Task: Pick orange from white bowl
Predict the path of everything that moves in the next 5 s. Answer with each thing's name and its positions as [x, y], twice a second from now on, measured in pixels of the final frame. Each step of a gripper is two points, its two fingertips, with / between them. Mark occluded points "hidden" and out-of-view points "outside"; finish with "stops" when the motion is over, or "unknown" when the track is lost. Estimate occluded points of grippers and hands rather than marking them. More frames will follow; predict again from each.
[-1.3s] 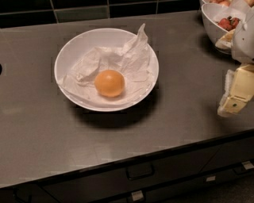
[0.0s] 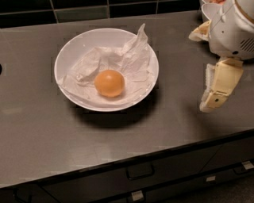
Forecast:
robot gripper with yellow fingers: [205, 109]/[191, 37] [181, 102]/[163, 31] [161, 99]/[141, 31] [148, 97]/[128, 32] [145, 96]/[129, 34] [138, 97]/[123, 42] [131, 98]/[117, 49] [128, 97]/[116, 53] [125, 96]/[115, 56] [123, 95]/[114, 58] [117, 98]/[111, 64]

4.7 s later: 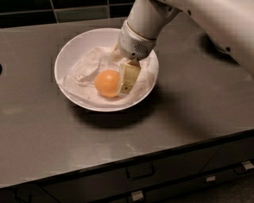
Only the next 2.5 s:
robot gripper with yellow fingers: [122, 95]/[114, 59] [114, 99]/[110, 67] [111, 99]/[108, 70] [111, 98]/[108, 71] [111, 98]/[108, 72] [113, 95]/[110, 68]

